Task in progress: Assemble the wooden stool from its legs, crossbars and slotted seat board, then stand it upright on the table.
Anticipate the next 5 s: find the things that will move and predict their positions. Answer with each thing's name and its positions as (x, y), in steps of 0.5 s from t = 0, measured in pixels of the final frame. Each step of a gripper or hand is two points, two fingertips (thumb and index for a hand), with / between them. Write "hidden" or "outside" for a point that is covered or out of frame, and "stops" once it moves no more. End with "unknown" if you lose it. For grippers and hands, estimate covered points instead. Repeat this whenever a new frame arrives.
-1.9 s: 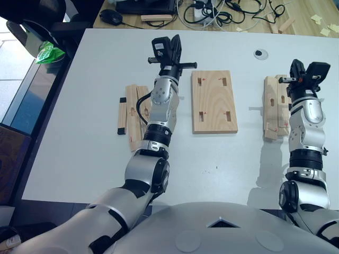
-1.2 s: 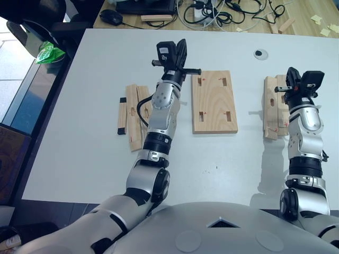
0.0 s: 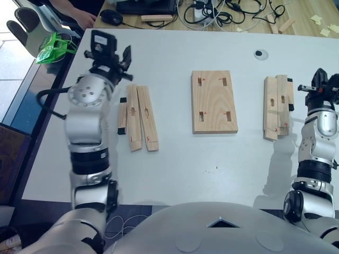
wooden crossbar with black ends: (122, 116) (122, 116) (124, 116) (126, 116) (128, 116) (134, 112) (152, 71) (179, 14) (197, 11) (214, 8) (241, 15)
wooden leg marked 1: (133, 117) (133, 117) (135, 117) (138, 117) (141, 116) (148, 115) (153, 114) stops
wooden leg marked 3: (148, 118) (148, 118) (149, 117) (151, 117) (154, 116) (160, 116) (165, 116) stops
left gripper: (102, 44)/(130, 46) (99, 95)/(126, 104) (105, 118)/(127, 127) (115, 121)/(132, 127) (125, 125)/(136, 127) (131, 124)/(139, 125) (146, 90)/(153, 90) (171, 37)/(178, 39) (184, 29)/(192, 36) (197, 21)/(206, 32) (172, 18)/(189, 27)
right gripper: (319, 69)/(322, 69) (327, 85)/(330, 85) (332, 87)/(334, 87) (334, 79)/(336, 80) (337, 72)/(338, 72) (338, 66)/(338, 66) (320, 37)/(323, 37) (284, 0)/(293, 0) (267, 0)/(276, 0) (249, 0)/(259, 0) (255, 3)/(267, 1)
human hand: (96, 19)/(93, 28) (97, 22)/(93, 29) (92, 28)/(88, 35) (84, 38)/(79, 43) (75, 48)/(70, 52) (73, 50)/(68, 54) (76, 44)/(73, 49) (80, 37)/(77, 44) (81, 36)/(78, 42) (81, 34)/(79, 40) (82, 33)/(80, 38)

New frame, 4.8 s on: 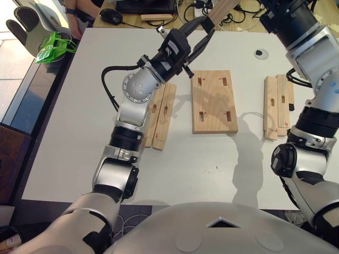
wooden crossbar with black ends: (225, 7) (266, 28) (280, 51) (282, 74) (284, 88) (284, 88) (284, 88) (286, 88) (286, 88) (290, 90) hidden
left gripper: (206, 17)/(215, 30) (123, 19)/(151, 22) (104, 28)/(139, 28) (108, 38)/(145, 38) (111, 45)/(149, 45) (112, 48)/(150, 49) (113, 50)/(151, 51) (115, 49)/(153, 50) (114, 48)/(152, 49) (116, 48)/(154, 48) (118, 47)/(156, 48)
right gripper: (238, 0)/(249, 0) (279, 8)/(294, 2) (289, 31)/(302, 25) (287, 59)/(297, 55) (286, 75)/(293, 73) (284, 73)/(292, 73) (284, 64)/(298, 64) (288, 35)/(328, 36) (286, 42)/(323, 45) (278, 58)/(314, 61) (278, 75)/(309, 77)
human hand: (82, 33)/(80, 39) (82, 32)/(80, 37) (81, 32)/(78, 36) (79, 32)/(76, 35) (78, 32)/(75, 35) (78, 32)/(74, 35) (78, 31)/(74, 35) (79, 30)/(76, 35) (85, 34)/(82, 41) (84, 33)/(81, 39) (78, 29)/(75, 35)

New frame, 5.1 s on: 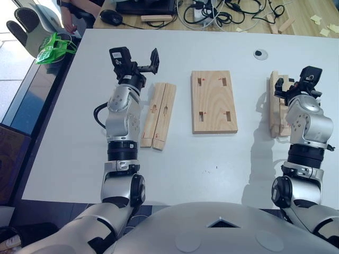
wooden crossbar with black ends: hidden hidden hidden hidden (292, 51) (266, 15) (234, 9) (229, 8) (229, 10) (229, 11) (230, 13)
wooden leg marked 2: (274, 104) (273, 104) (268, 104) (269, 79) (265, 55) (240, 36) (217, 28) (210, 25) (206, 29) (204, 31) (206, 32)
left gripper: (118, 47)/(156, 48) (118, 45)/(156, 45) (119, 44)/(157, 45) (119, 44)/(157, 44) (130, 36)/(169, 37) (176, 8)/(217, 13) (177, 6)/(218, 10) (171, 6)/(212, 8) (160, 2)/(199, 3) (157, 1)/(192, 1) (167, 4)/(192, 3)
right gripper: (281, 79)/(309, 80) (269, 85)/(289, 87) (266, 85)/(276, 86) (267, 60)/(278, 61) (263, 38)/(273, 38) (234, 29)/(242, 27) (212, 28)/(220, 25) (207, 25)/(215, 22) (201, 25)/(207, 21) (196, 26)/(202, 20) (195, 26)/(201, 21)
human hand: (76, 28)/(72, 33) (74, 25)/(70, 30) (79, 28)/(75, 33) (87, 25)/(83, 31) (93, 24)/(89, 30) (90, 26)/(85, 33) (91, 24)/(86, 30) stops

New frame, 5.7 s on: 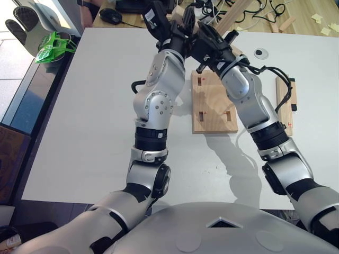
wooden crossbar with black ends: (232, 16) (229, 27) (222, 26) (208, 5) (203, 12) (196, 65) (191, 79) (189, 81) (193, 83) (195, 83) (203, 84)
wooden leg marked 2: (208, 33) (203, 43) (198, 40) (192, 17) (176, 20) (167, 58) (162, 67) (160, 68) (163, 71) (166, 73) (174, 73)
slotted wooden seat board: (214, 102) (214, 102) (214, 102) (214, 102) (202, 100) (199, 99) (199, 100) (201, 100) (204, 101) (205, 101) (207, 100)
left gripper: (180, 9)/(192, 6) (171, 11)/(182, 9) (163, 10)/(174, 8) (157, 2)/(168, 1) (149, 0)/(160, 0) (148, 20)/(158, 19) (144, 26)/(154, 25) (142, 28)/(151, 28) (144, 32)/(153, 32) (147, 35)/(156, 34) (158, 37)/(168, 36)
right gripper: (194, 27)/(200, 21) (215, 81)/(222, 61) (230, 117)/(236, 95) (237, 127)/(238, 121) (217, 115)/(218, 113) (239, 123)/(240, 121) (245, 124)/(247, 123) (245, 122)/(246, 120) (244, 119)/(245, 118) (243, 117)/(244, 116) (245, 113)/(247, 111)

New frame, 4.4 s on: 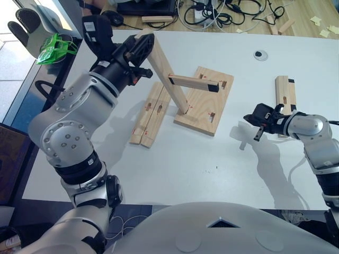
wooden crossbar with black ends: (194, 83) (201, 84) (211, 83) (218, 85) (217, 87) (214, 87) stops
wooden leg marked 1: (147, 112) (147, 112) hidden hidden hidden (147, 112) (147, 112) (147, 112) (148, 108) (147, 102) (147, 101)
wooden leg marked 2: (165, 72) (172, 74) (184, 70) (191, 70) (189, 71) (185, 71) stops
slotted wooden seat board: (204, 101) (206, 101) (212, 97) (217, 94) stops
left gripper: (145, 34)/(154, 34) (155, 37)/(164, 36) (171, 36)/(182, 36) (179, 37)/(193, 38) (155, 31)/(177, 31) (96, 5)/(139, 5) (106, 68)/(137, 73) (119, 114)/(142, 122) (122, 116)/(143, 123) (123, 99)/(144, 104) (126, 109)/(145, 115)
right gripper: (243, 118)/(244, 116) (243, 115)/(245, 113) (253, 106)/(255, 104) (260, 101)/(261, 99) (260, 100)/(262, 98) (260, 100)/(262, 97) (258, 98)/(260, 96) (258, 96)/(260, 94) (257, 89)/(259, 87) (255, 87)/(257, 85) (252, 81)/(254, 79)

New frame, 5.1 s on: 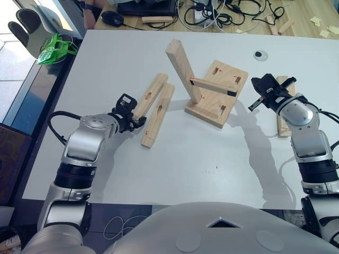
wooden crossbar with black ends: (213, 87) (213, 87) (213, 87) (213, 87) (213, 87) (213, 87) (213, 87) (213, 87) (213, 87) (216, 88) (224, 90)
wooden leg marked 1: (147, 101) (150, 98) (126, 20) hidden hidden hidden hidden hidden hidden (271, 84) (275, 87)
wooden leg marked 2: (184, 71) (184, 71) (184, 71) (184, 71) (184, 71) (184, 71) (184, 71) (184, 71) (184, 71) (187, 73) (193, 76)
left gripper: (127, 112)/(146, 118) (136, 110)/(148, 114) (118, 24)/(133, 24) (144, 3)/(157, 3) (171, 0)/(181, 0) (163, 0)/(176, 0) (142, 0)/(163, 0) (87, 10)/(130, 13) (138, 59)/(167, 76) (174, 94)/(192, 119) (188, 105)/(202, 131)
right gripper: (251, 80)/(253, 78) (258, 60)/(261, 58) outside outside outside outside outside outside outside (300, 51)/(310, 54) (303, 56)/(312, 58)

